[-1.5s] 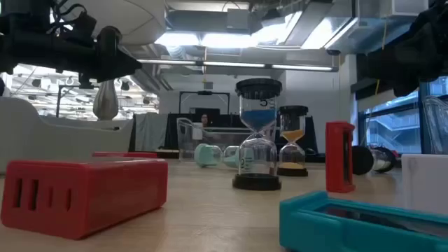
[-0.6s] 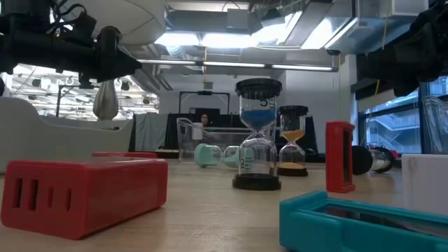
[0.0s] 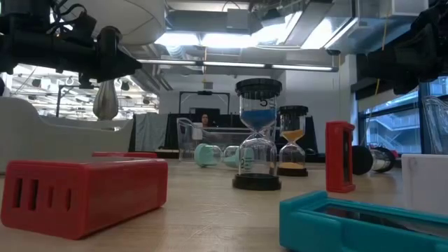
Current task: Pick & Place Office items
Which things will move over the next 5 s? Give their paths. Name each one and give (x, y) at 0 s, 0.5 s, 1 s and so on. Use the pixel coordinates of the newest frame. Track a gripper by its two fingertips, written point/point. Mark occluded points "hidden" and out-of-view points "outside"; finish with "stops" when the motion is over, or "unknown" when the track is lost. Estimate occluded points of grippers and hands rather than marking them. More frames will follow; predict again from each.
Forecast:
robot's left gripper: (136, 71)/(142, 66) (136, 71)/(143, 66) (136, 71)/(142, 66) (136, 71)/(142, 66) (136, 69)/(142, 63) (156, 38)/(162, 32) (198, 53)/(210, 52) (217, 44)/(228, 40) (218, 40)/(229, 35) (218, 40)/(229, 35) (218, 43)/(229, 39)
robot's right gripper: (367, 60)/(359, 72) (367, 57)/(359, 73) (359, 65)/(360, 79) (360, 63)/(359, 78) (360, 62)/(359, 78) (359, 49)/(362, 66) (362, 37)/(375, 53) (352, 44)/(363, 56) (331, 63)/(341, 74) (340, 106)/(339, 109) (352, 133)/(332, 136)

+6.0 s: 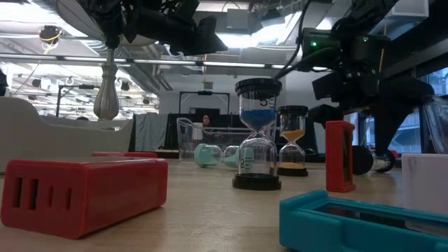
black-capped hourglass with dark sand: (371, 160) (366, 160) (371, 160) (355, 141) (332, 117) (310, 93) (287, 56) (264, 16) (257, 10) (257, 14) (257, 7)
robot's left gripper: (215, 51)/(227, 49) (215, 51)/(227, 49) (215, 51)/(227, 49) (215, 51)/(227, 49) (215, 51)/(227, 49) (215, 51)/(227, 49) (231, 35)/(238, 29) (234, 10)/outside (250, 13)/(260, 2) (244, 30)/(256, 22) (243, 34)/(255, 27)
robot's right gripper: (376, 159)/(338, 159) (355, 147)/(324, 146) (372, 168)/(338, 167) (364, 174)/(339, 171) (358, 171)/(341, 169) (297, 99)/(292, 99) (256, 17)/(258, 23) outside outside/(247, 2) outside/(247, 6) outside

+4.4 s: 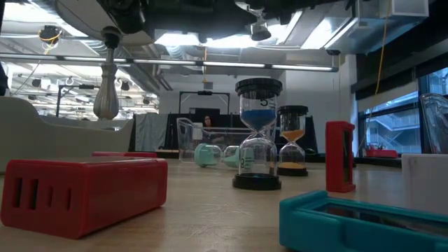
black-capped hourglass with dark sand: (257, 15) (256, 7) (260, 6) (260, 11) (262, 28) (243, 77) (212, 104) hidden hidden hidden (214, 113)
robot's left gripper: (245, 28)/(256, 20) (243, 34)/(255, 27) (247, 23)/(257, 13) (247, 17)/(257, 7) (223, 33)/(239, 32) (193, 35)/(208, 36) (175, 35)/(188, 36) (187, 31)/(196, 28) outside outside outside
robot's right gripper: (245, 1)/(247, 8) outside outside outside (250, 18)/(254, 24) (227, 69)/(232, 75) (195, 94)/(201, 100) (195, 103)/(203, 108) (198, 105)/(206, 110) (197, 109)/(204, 114) (203, 101)/(209, 107)

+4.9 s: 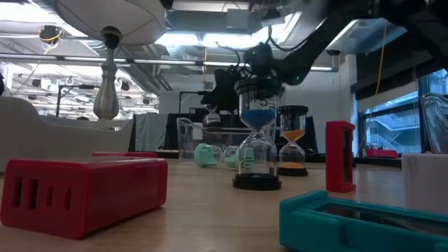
black-capped hourglass with dark sand: (212, 111) (223, 120) (225, 123) (228, 125) (229, 130) (231, 134) (231, 137) (230, 138) (229, 141) stops
robot's left gripper: outside outside (204, 11)/outside stops
robot's right gripper: (201, 100)/(207, 107) (211, 111)/(217, 116) (219, 113)/(224, 117) (217, 115)/(221, 117) (219, 121)/(223, 123) (220, 124)/(224, 126) (221, 127)/(225, 129) (221, 127)/(225, 129) (220, 126)/(225, 129) (221, 129)/(225, 132) (219, 129)/(224, 133)

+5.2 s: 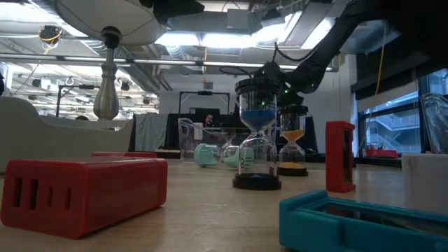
hourglass with orange sand: (292, 141) (292, 141) (292, 141) (292, 141) (292, 141) (292, 141) (292, 141) (291, 141) (283, 124) (262, 88) (260, 111)
robot's left gripper: (204, 10)/outside (204, 11)/outside (212, 28)/(211, 18) (217, 23)/(216, 11) (216, 15)/(214, 4) (218, 11)/(215, 0) (218, 11)/(215, 1) (218, 11)/(215, 1) (217, 15)/(216, 6) (218, 11)/(219, 3) (218, 11)/(219, 4)
robot's right gripper: (219, 126)/(226, 132) (249, 87)/(255, 97) (289, 66)/(288, 81) (300, 56)/(289, 71) (298, 99)/(286, 105) (291, 102)/(284, 106) (290, 122)/(284, 123) (289, 122)/(285, 123) (281, 103)/(282, 104) (257, 71)/(264, 71) (252, 105)/(260, 103)

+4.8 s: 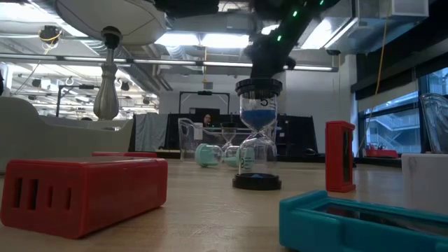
hourglass with orange sand: (260, 102) (261, 124) (262, 141) stops
robot's right gripper: (250, 87)/(259, 86) (249, 124)/(257, 122) (248, 131)/(256, 129) (246, 128)/(257, 125) (265, 99)/(274, 96) (314, 104)/(324, 101) (319, 105)/(333, 105) (328, 119)/(346, 117) (334, 136)/(353, 134) (330, 136)/(348, 134) (336, 137)/(349, 135)

